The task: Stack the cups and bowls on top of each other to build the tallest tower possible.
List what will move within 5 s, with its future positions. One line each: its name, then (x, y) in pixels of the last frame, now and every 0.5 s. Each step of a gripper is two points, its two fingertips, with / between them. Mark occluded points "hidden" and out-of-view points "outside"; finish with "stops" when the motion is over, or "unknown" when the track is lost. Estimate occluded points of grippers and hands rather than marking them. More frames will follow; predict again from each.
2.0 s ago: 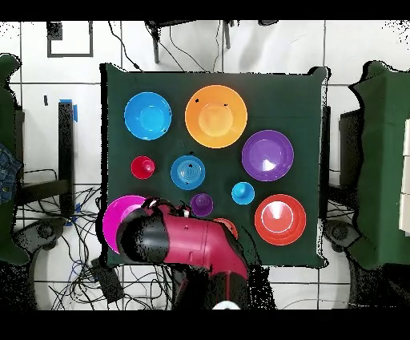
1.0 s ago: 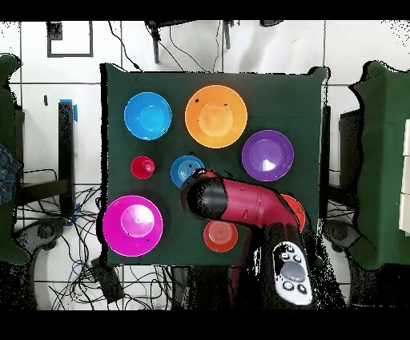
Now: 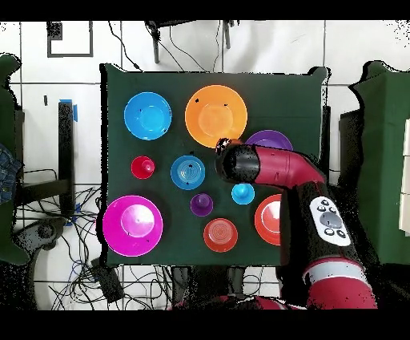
gripper: (230, 144)/(242, 148) (239, 135)/(251, 139) (242, 115)/(254, 120) (238, 103)/(251, 107) (236, 101)/(248, 105) (239, 104)/(250, 108) (243, 105)/(254, 109) (238, 101)/(250, 105) stops

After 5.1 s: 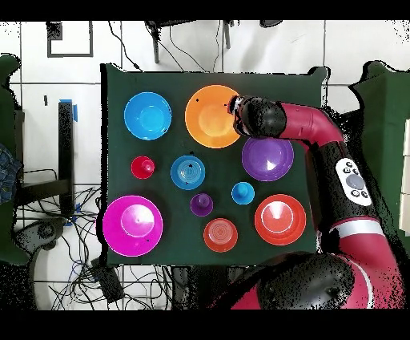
gripper: (237, 101)/(249, 105) (239, 103)/(251, 106) (238, 104)/(250, 107) (237, 105)/(249, 109) (237, 106)/(248, 109) (238, 110)/(249, 113) (244, 108)/(249, 109) (247, 108)/(247, 108) stops

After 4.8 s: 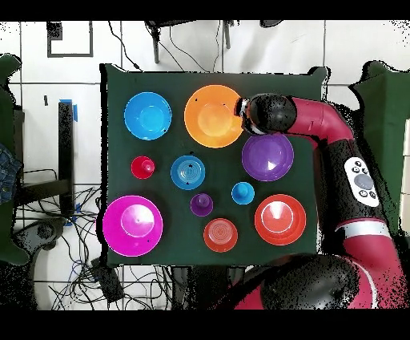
gripper: (249, 107)/(249, 107) (245, 101)/(256, 104) (244, 102)/(256, 104) (244, 105)/(256, 107) (244, 109)/(256, 111) (244, 110)/(256, 112) (241, 114)/(252, 116) (240, 117)/(248, 119) (243, 114)/(243, 114) (242, 112)/(243, 112) (240, 114)/(240, 114)

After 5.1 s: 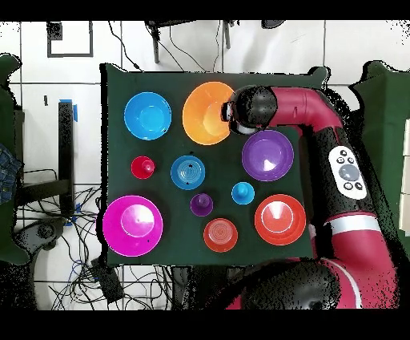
large orange bowl: (212, 113) (209, 113) (217, 116) (231, 113) (244, 109) (243, 107) (239, 106) (237, 106) (234, 108) stops
gripper: (238, 114)/(238, 114) (233, 112)/(233, 112) (243, 108)/(243, 108) (259, 105)/(259, 105) (268, 98)/(268, 98) (266, 96)/(266, 96) (261, 95)/(261, 95) (259, 95)/(259, 95) (254, 98)/(254, 98) (253, 101)/(253, 101) (253, 102)/(253, 102)

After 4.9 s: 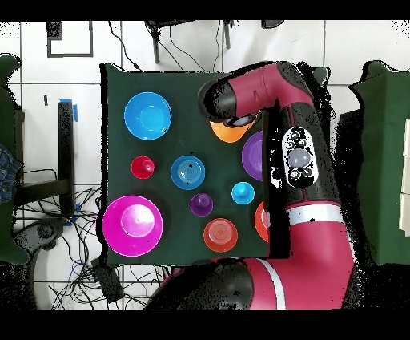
large orange bowl: (234, 110) (236, 110) (236, 110) (236, 110) (235, 110) (236, 108) (236, 108) (234, 109) (230, 110) (226, 112) (224, 117)
gripper: (253, 102)/(253, 102) (247, 103)/(260, 99) (247, 103)/(260, 99) (247, 103)/(260, 99) (247, 103)/(259, 99) (254, 96)/(254, 96) (252, 96)/(252, 96) (250, 100)/(250, 100) (244, 106)/(244, 106) (242, 113)/(242, 113) (244, 123)/(244, 123)

